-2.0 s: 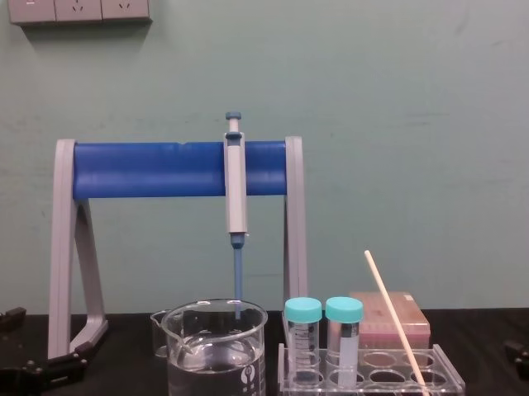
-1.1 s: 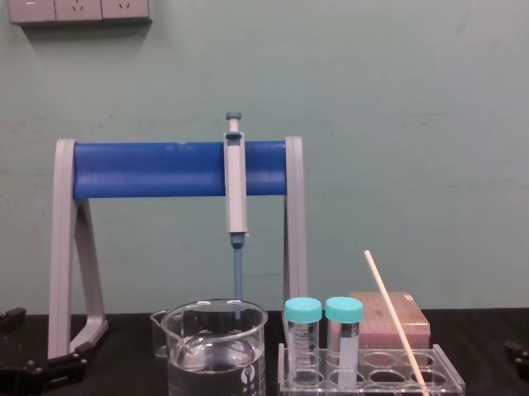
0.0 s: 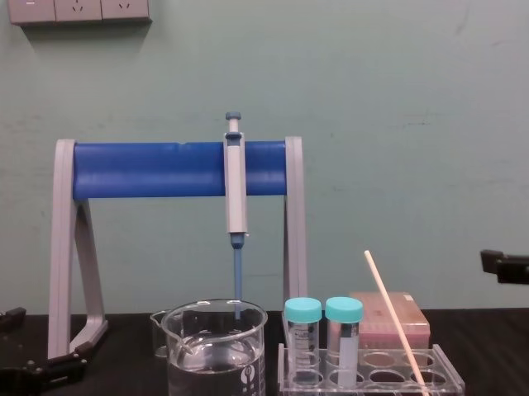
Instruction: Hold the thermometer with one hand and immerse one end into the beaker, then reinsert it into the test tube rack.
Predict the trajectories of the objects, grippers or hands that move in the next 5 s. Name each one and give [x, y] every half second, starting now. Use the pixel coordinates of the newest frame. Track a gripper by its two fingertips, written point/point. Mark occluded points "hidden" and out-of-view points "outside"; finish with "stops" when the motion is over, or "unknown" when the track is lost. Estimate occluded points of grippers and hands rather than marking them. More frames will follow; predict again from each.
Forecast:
thin wooden stick (thermometer): [401, 333] [401, 333] [401, 333] [401, 333] [401, 333] [401, 333] [401, 333] [401, 333] [402, 333] [407, 333] [418, 332]
right black gripper: [500, 271]/[484, 261] [433, 257]/[446, 255] [398, 271]/[421, 266] [384, 276]/[410, 269] [370, 280]/[399, 272] [362, 283]/[393, 275] [362, 285]/[395, 277] [363, 287]/[396, 279] [366, 288]/[397, 280] [378, 286]/[398, 280] [392, 282]/[402, 279]

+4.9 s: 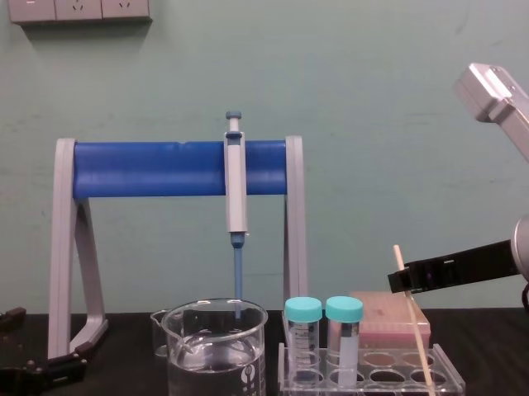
thin wooden stick (thermometer): [417, 332] [420, 330] [415, 326] [418, 320] [425, 283] [423, 211] [375, 128] [302, 130] [257, 139] [226, 175] [212, 207]
right black gripper: [391, 283]/[402, 280] [394, 280]/[404, 277] [390, 276]/[400, 272] [394, 266]/[404, 262] [404, 216]/[414, 214] [407, 142]/[417, 141] [364, 57]/[374, 56] [288, 57]/[298, 57] [241, 66]/[251, 65] [207, 101]/[217, 101] [195, 138]/[204, 138]

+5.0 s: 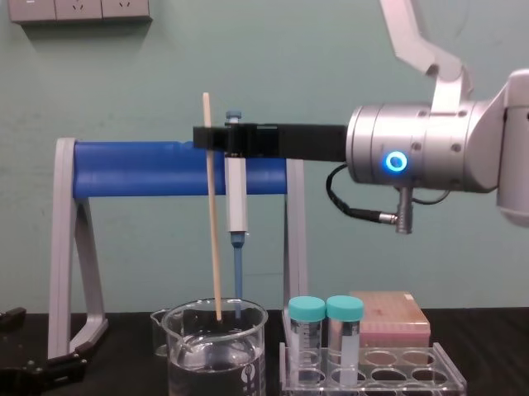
thin wooden stick (thermometer): [212, 207] [212, 237] [211, 250] [210, 262] [211, 270] [212, 278] stops
right black gripper: [195, 138]/[204, 138] [194, 169]/[203, 168] [193, 181]/[202, 180] [192, 193]/[202, 191] [192, 201]/[202, 200] [192, 208]/[202, 206] stops

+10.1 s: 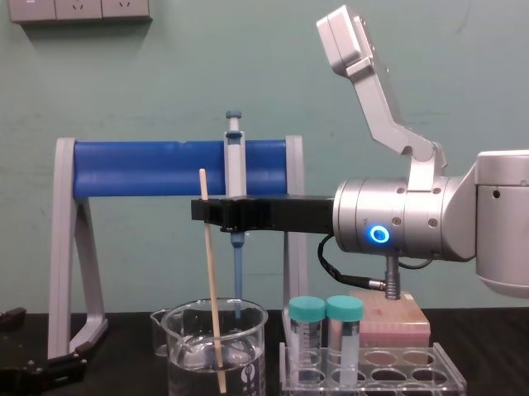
thin wooden stick (thermometer): [212, 280] [210, 272] [211, 222] [212, 177] [216, 170] [230, 174] [281, 151] [332, 128] [381, 123] [423, 164] [440, 215]
right black gripper: [193, 210]/[202, 208] [191, 203]/[200, 200] [194, 154]/[203, 153] [197, 105]/[207, 105] [201, 96]/[211, 96] [214, 99]/[224, 99] [265, 77]/[275, 77] [317, 55]/[327, 55] [366, 49]/[377, 49] [408, 87]/[418, 87] [425, 140]/[435, 140]

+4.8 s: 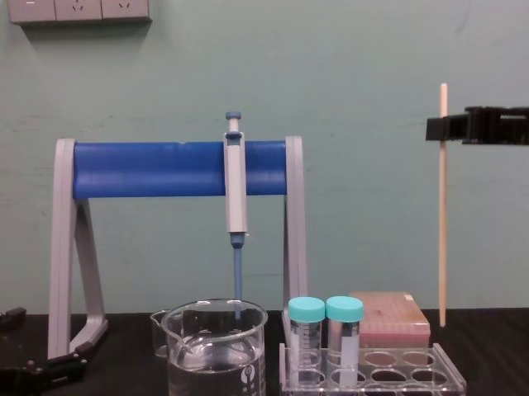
thin wooden stick (thermometer): [443, 205] [436, 230] [429, 256] [424, 277] [423, 292] [422, 306] [421, 316] [420, 317] [419, 318] [413, 332] [413, 332]
right black gripper: [428, 130]/[438, 130] [420, 157]/[430, 157] [412, 184]/[422, 183] [406, 208]/[416, 206] [404, 225]/[415, 224] [403, 243]/[413, 241] [400, 255]/[412, 251] [395, 256]/[412, 252] [391, 257]/[411, 252] [376, 259]/[416, 251] [369, 260]/[424, 249]

